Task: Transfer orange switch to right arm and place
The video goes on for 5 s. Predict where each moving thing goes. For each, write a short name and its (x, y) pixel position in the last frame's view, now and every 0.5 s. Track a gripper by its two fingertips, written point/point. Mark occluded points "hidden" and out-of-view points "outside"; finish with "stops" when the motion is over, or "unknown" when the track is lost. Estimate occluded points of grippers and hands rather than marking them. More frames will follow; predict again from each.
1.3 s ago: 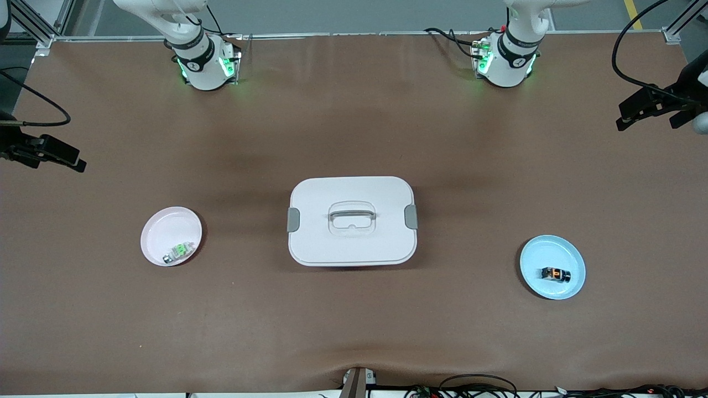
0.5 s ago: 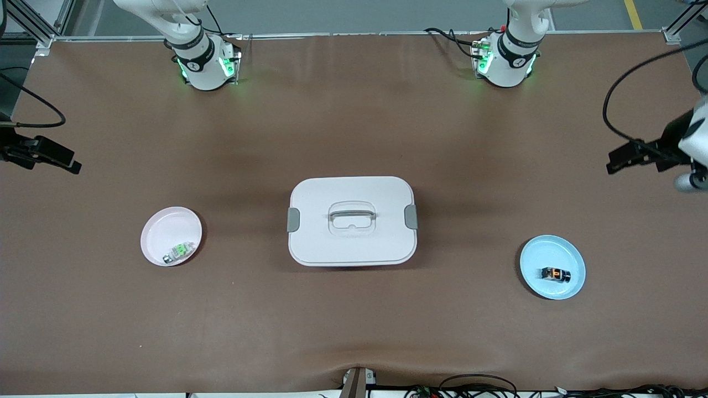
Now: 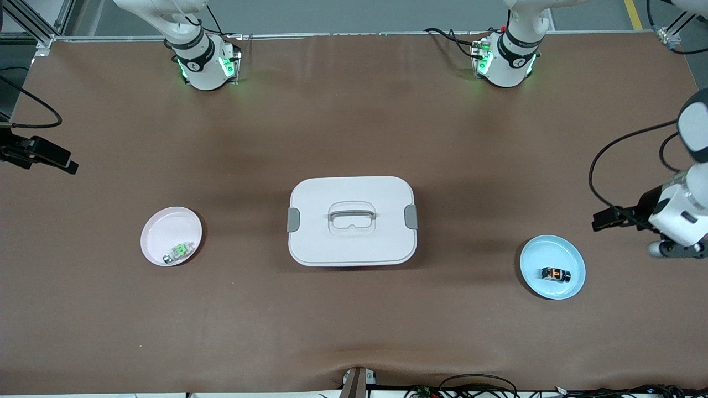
orange and black switch: (556, 274) (556, 274) (556, 274) (556, 274) (556, 274) (556, 274) (556, 274) (556, 274) (551, 269) (532, 252) (513, 235)
robot's left gripper: (596, 227)/(636, 226) (577, 255)/(613, 254) (564, 265)/(598, 265) (558, 274)/(591, 276) (554, 273)/(586, 277) (548, 276)/(580, 280) (546, 276)/(577, 280) (545, 276)/(570, 280) (546, 278)/(569, 282) (533, 274)/(558, 280) (514, 243)/(540, 246)

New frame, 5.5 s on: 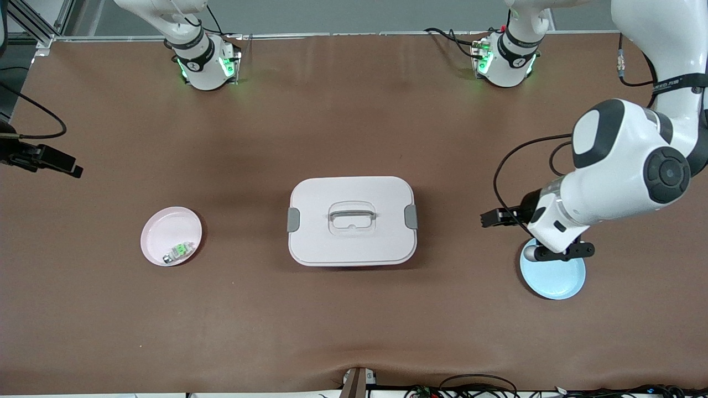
orange and black switch: (493, 220) (446, 200) (407, 181) (383, 175) (358, 169) (352, 169) (352, 171) (351, 174) stops
robot's left gripper: (486, 223)/(511, 221) (439, 204)/(463, 195) (403, 184)/(424, 168) (365, 174)/(381, 153) (350, 174)/(364, 151) (350, 176)/(363, 153) (349, 178)/(362, 154) (348, 181)/(361, 157) stops
robot's right gripper: (39, 168)/(79, 173) (65, 188)/(102, 194) (101, 192)/(132, 199) (143, 179)/(160, 185) (186, 159)/(197, 162) (254, 141)/(268, 142) (289, 149)/(306, 150) (317, 159)/(336, 160) (329, 170)/(350, 169) (332, 180)/(354, 179) (331, 180)/(354, 179)

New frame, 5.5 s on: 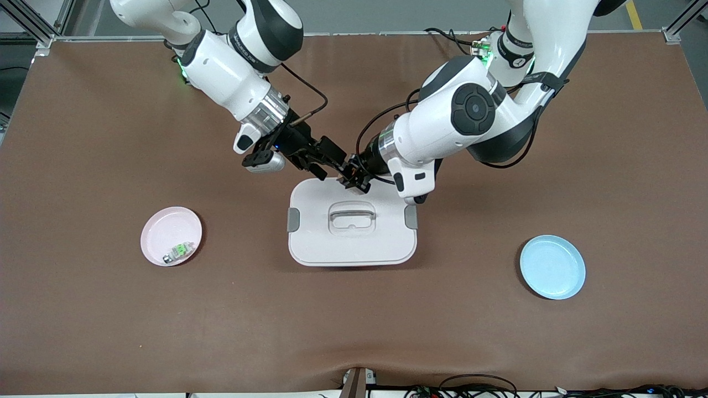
orange and black switch: (348, 179) (346, 177) (343, 173) (342, 172) (341, 172) (341, 173) (332, 176) (270, 184) (199, 197) (164, 209) (156, 216)
robot's left gripper: (347, 183)/(359, 160) (344, 182)/(356, 158) (339, 179)/(352, 155) (339, 178)/(351, 155) (339, 178)/(351, 155) (336, 179)/(353, 148) (344, 184)/(361, 152) (384, 212)/(399, 179) (461, 226)/(482, 196) (544, 225)/(575, 200) (593, 211)/(632, 193)
robot's right gripper: (326, 178)/(350, 177) (328, 175)/(353, 172) (327, 168)/(352, 165) (339, 167)/(352, 166) (340, 167)/(351, 166) (341, 166)/(352, 165) (336, 168)/(348, 163) (268, 186)/(280, 175) (183, 207)/(191, 191) (152, 217)/(158, 202) (150, 224)/(155, 210)

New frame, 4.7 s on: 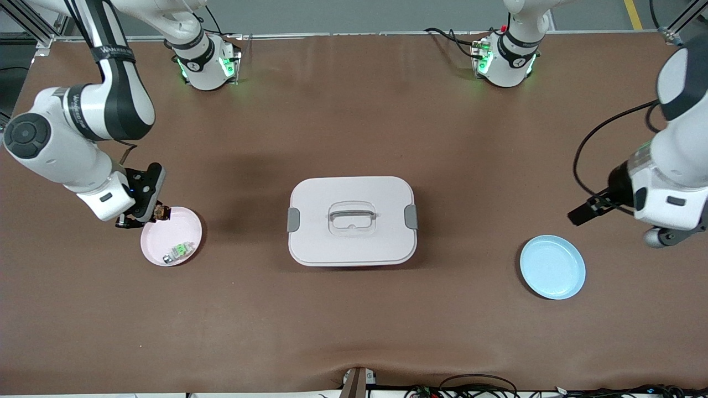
orange and black switch: (158, 212) (155, 220) (159, 226) (166, 230) stops
robot's left gripper: (574, 219)/(610, 198) (595, 201)/(638, 187) (604, 166)/(650, 159) (607, 133)/(654, 131) (598, 115)/(645, 114) (596, 115)/(643, 115) (598, 116)/(646, 115) (600, 117)/(647, 116) (599, 123)/(646, 121) stops
robot's right gripper: (152, 220)/(157, 206) (148, 227)/(154, 213) (153, 234)/(159, 221) (164, 237)/(169, 225) (165, 237)/(170, 225) (161, 241)/(174, 217) (156, 230)/(174, 205) (152, 214)/(179, 195) (121, 203)/(156, 194) (84, 189)/(123, 193) (70, 189)/(112, 193)

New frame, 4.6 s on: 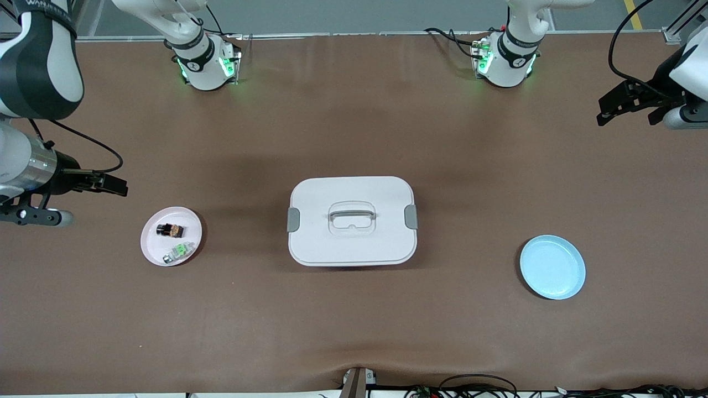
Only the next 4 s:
robot's right gripper: (83, 188)/(124, 192) (68, 189)/(111, 194) (58, 185)/(99, 190) (39, 179)/(80, 186) (43, 172)/(85, 179) (43, 172)/(82, 180) (42, 165)/(82, 171) stops

